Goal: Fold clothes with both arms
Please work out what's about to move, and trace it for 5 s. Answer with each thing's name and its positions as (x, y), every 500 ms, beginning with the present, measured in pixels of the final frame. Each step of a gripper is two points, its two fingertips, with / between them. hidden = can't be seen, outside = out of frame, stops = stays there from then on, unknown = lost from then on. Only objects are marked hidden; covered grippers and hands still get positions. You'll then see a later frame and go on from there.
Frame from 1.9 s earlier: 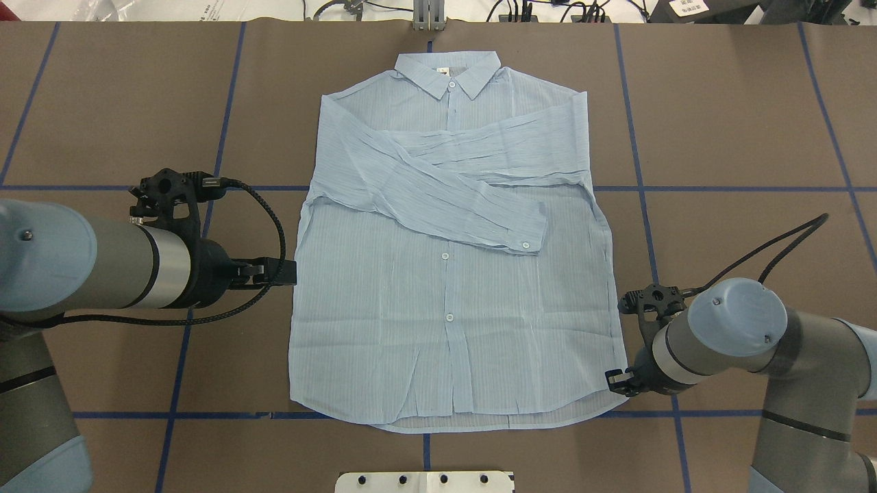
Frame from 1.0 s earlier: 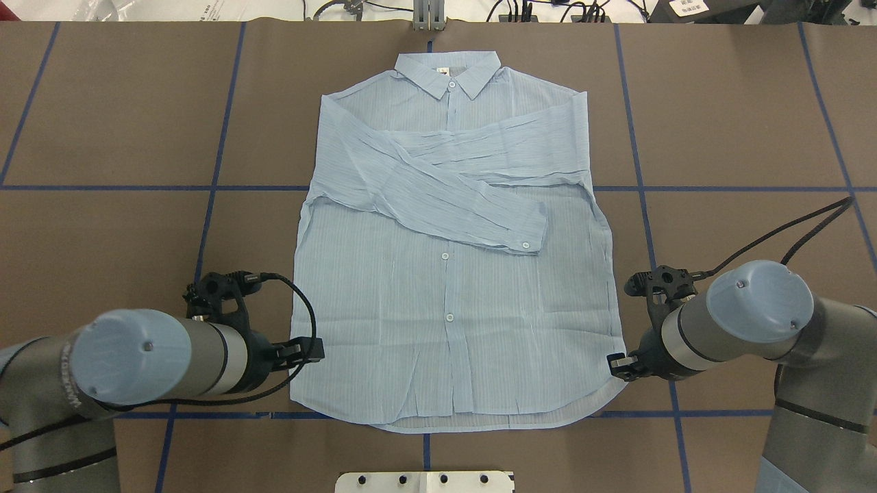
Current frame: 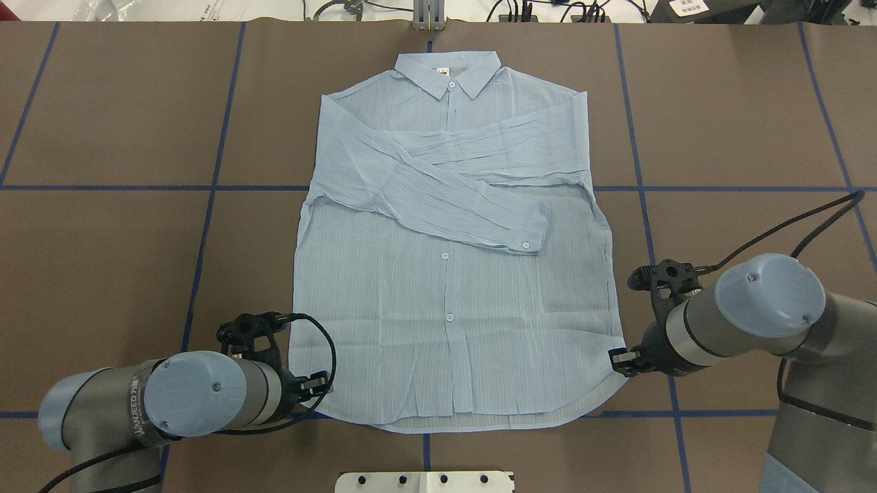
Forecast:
light blue button-up shirt: (454, 252) (454, 252) (454, 252) (454, 252) (454, 248) (454, 249) (454, 275) (451, 250) (448, 222) (448, 203) (449, 193)
robot's left gripper: (284, 397)/(321, 387) (293, 394)/(312, 389) (306, 390)/(306, 390) (308, 384)/(309, 383) (286, 354)/(286, 354) (280, 365)/(280, 365) (278, 383)/(279, 383) (281, 382)/(281, 382) (268, 302)/(268, 302) (265, 234)/(265, 234) (276, 176)/(276, 176)
robot's right gripper: (626, 370)/(626, 370) (626, 369)/(626, 369) (626, 368)/(626, 368) (623, 357)/(624, 357) (626, 325)/(626, 325) (637, 328)/(637, 328) (657, 357)/(657, 357) (648, 330)/(649, 330) (637, 258)/(638, 258) (625, 187)/(625, 187) (616, 131)/(616, 131)

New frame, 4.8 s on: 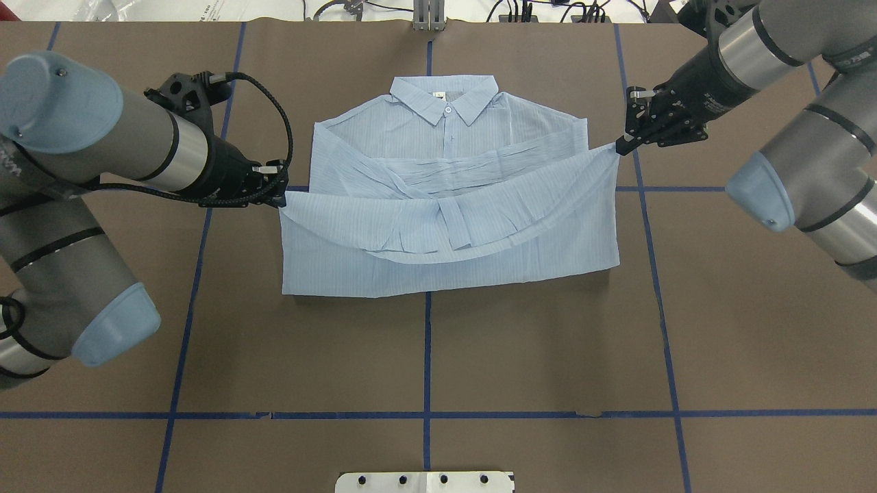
light blue button-up shirt: (449, 196) (449, 187) (448, 179) stops
robot's left gripper: (280, 198)/(281, 198) (276, 145)/(276, 145) (290, 123)/(290, 122) (291, 117)/(292, 117) (288, 116)/(289, 116) (288, 115)/(293, 113) (269, 117)/(301, 102) stops
robot's right gripper: (618, 148)/(618, 148) (613, 112)/(614, 112) (601, 93)/(601, 93) (601, 95)/(601, 95) (597, 98)/(597, 99) (586, 101)/(587, 101) (576, 102)/(610, 112) (574, 162)/(620, 171) (576, 200)/(621, 208) (577, 211)/(611, 216) (587, 216)/(601, 218)

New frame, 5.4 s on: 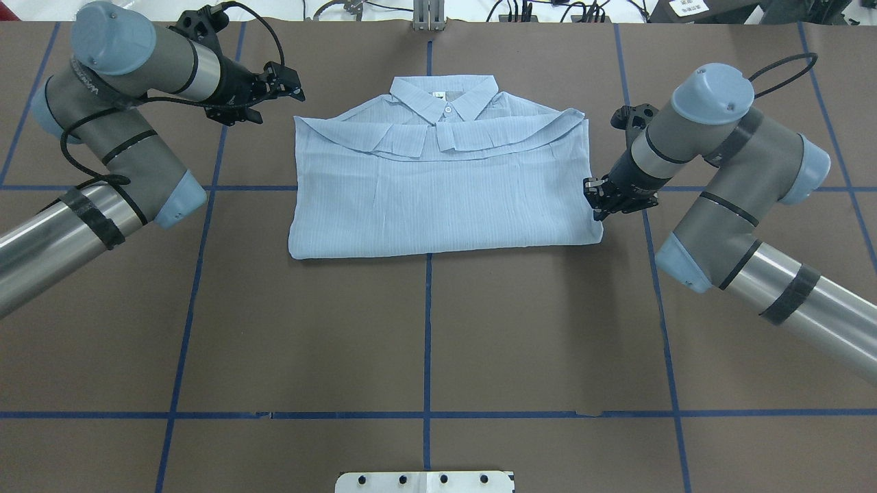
light blue button-up shirt: (447, 177) (448, 177) (449, 178) (450, 180) (451, 181) (451, 181) (451, 181) (469, 191) (510, 227) (545, 283) (578, 334)
robot's right gripper: (597, 217)/(597, 217) (608, 225)/(608, 225) (619, 242)/(619, 242) (597, 241)/(613, 243) (580, 242)/(627, 245) (576, 244)/(613, 246) (595, 242)/(597, 242) (616, 251)/(617, 251) (670, 308)/(670, 308) (704, 406)/(705, 406) outside

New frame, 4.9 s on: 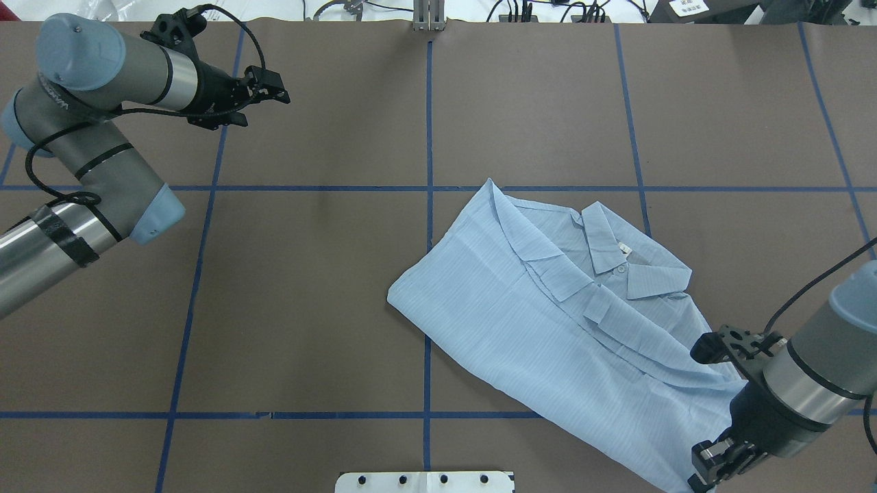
robot's left gripper: (247, 120)/(286, 100) (247, 122)/(286, 102) (284, 154)/(322, 129) (338, 224)/(378, 192) (371, 280)/(411, 246) (382, 295)/(420, 262) (388, 296)/(425, 263) (381, 298)/(419, 267) (386, 300)/(422, 270) (384, 302)/(419, 274) (389, 301)/(417, 278)
robot's right gripper: (695, 487)/(695, 487) (667, 445)/(691, 438) (661, 310)/(705, 306) (678, 269)/(724, 266) stops

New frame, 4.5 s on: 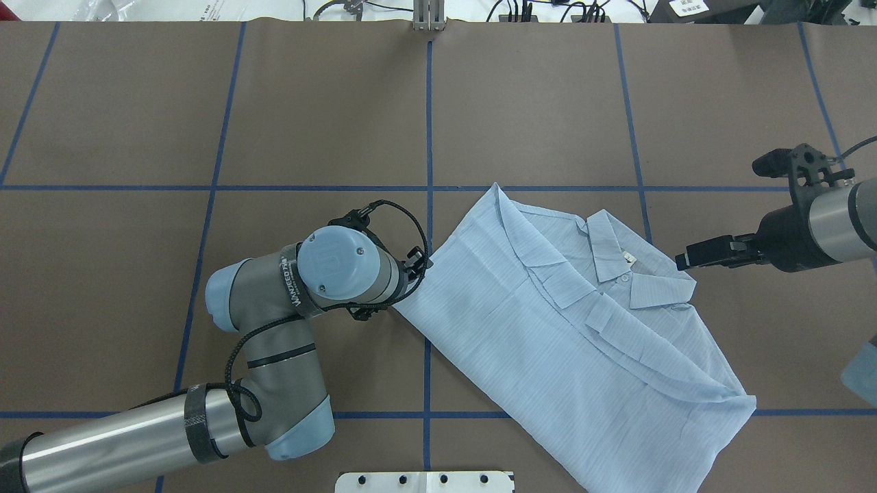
light blue button-up shirt: (584, 344) (584, 344) (585, 344) (572, 333) (555, 321) (529, 300) (483, 263) (473, 241) stops
robot's left gripper: (384, 302)/(419, 274) (389, 301)/(417, 279) (408, 293)/(410, 292) (403, 290)/(404, 290) (393, 242)/(394, 242) (378, 178)/(379, 177) (372, 113)/(372, 113) (381, 83)/(382, 82) (379, 80)/(380, 78) (367, 89)/(389, 68) (343, 103)/(380, 74)
robot's right gripper: (678, 263)/(725, 261) (680, 264)/(727, 262) (680, 264)/(728, 262) (681, 263)/(728, 261) (685, 258)/(733, 256) (686, 256)/(734, 254) (689, 249)/(737, 248) (696, 235)/(744, 235) (695, 231)/(743, 232) (690, 227)/(738, 227) (651, 238)/(699, 234)

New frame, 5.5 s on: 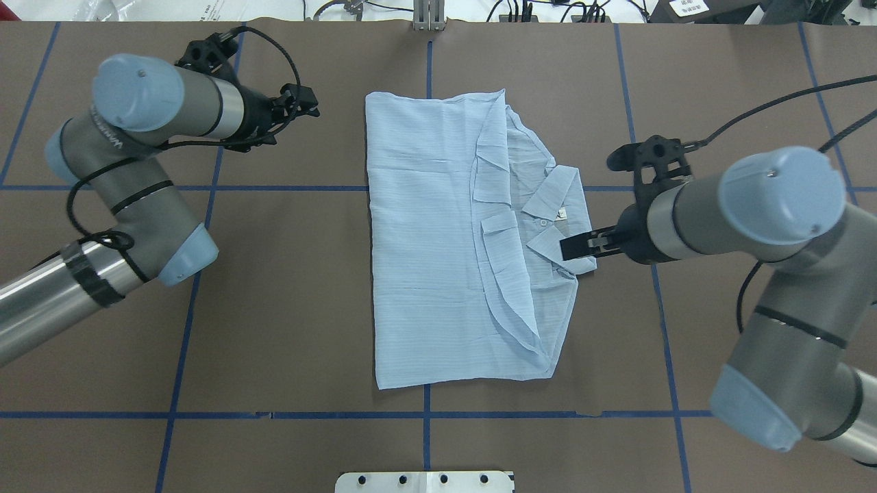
robot's left gripper: (275, 138)/(315, 113) (237, 162)/(281, 135) (238, 164)/(283, 138) (241, 164)/(285, 137) (242, 164)/(286, 137) (243, 164)/(288, 137) (248, 166)/(292, 139) (254, 165)/(299, 138) stops
robot's right gripper: (567, 253)/(621, 243) (508, 303)/(562, 285) (505, 326)/(553, 302) (501, 331)/(547, 305) (504, 336)/(549, 310) (507, 340)/(552, 314) (525, 328)/(569, 301) (578, 306)/(622, 279) (593, 286)/(639, 257) (501, 246)/(545, 218) (485, 244)/(525, 217)

